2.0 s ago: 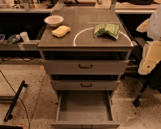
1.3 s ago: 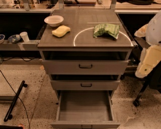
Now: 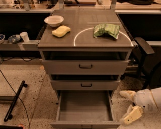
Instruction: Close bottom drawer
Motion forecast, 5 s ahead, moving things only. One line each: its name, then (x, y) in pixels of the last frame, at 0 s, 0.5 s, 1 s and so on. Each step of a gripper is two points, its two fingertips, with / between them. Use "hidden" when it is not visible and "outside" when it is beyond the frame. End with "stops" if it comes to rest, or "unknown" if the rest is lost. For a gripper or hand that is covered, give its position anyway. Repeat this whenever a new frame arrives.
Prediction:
robot gripper with yellow fingers: (120, 93)/(121, 123) (116, 98)/(116, 127) (105, 107)/(106, 128) (106, 104)/(106, 128) (103, 103)/(103, 128) (99, 103)/(97, 128) (95, 107)/(94, 125) (93, 115)/(94, 122) (92, 121)/(92, 124) (91, 125)/(92, 127) (93, 127)/(93, 128)

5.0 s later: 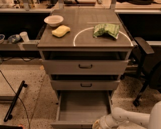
grey drawer with black handle: (85, 109) (85, 109) (85, 109) (85, 108) (85, 107) (85, 106) (85, 101) (85, 100) (85, 100) (85, 100) (85, 99)
robot gripper with yellow fingers: (93, 127)/(93, 128) (94, 127)/(94, 128) (95, 127)/(95, 128) (93, 125)/(93, 127) (93, 125)/(93, 127) (93, 122)/(95, 128) (94, 114)/(98, 128) (94, 116)/(97, 128) (96, 117)/(97, 123) (97, 117)/(97, 119) (97, 113)/(98, 115)

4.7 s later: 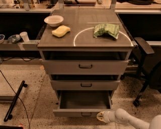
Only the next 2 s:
grey drawer with black handle: (85, 100) (85, 98) (85, 96) (85, 95) (85, 93)
robot gripper with yellow fingers: (97, 116)/(97, 118) (98, 112)/(98, 114) (98, 110)/(99, 111) (99, 108)/(99, 110) (99, 106)/(99, 108)

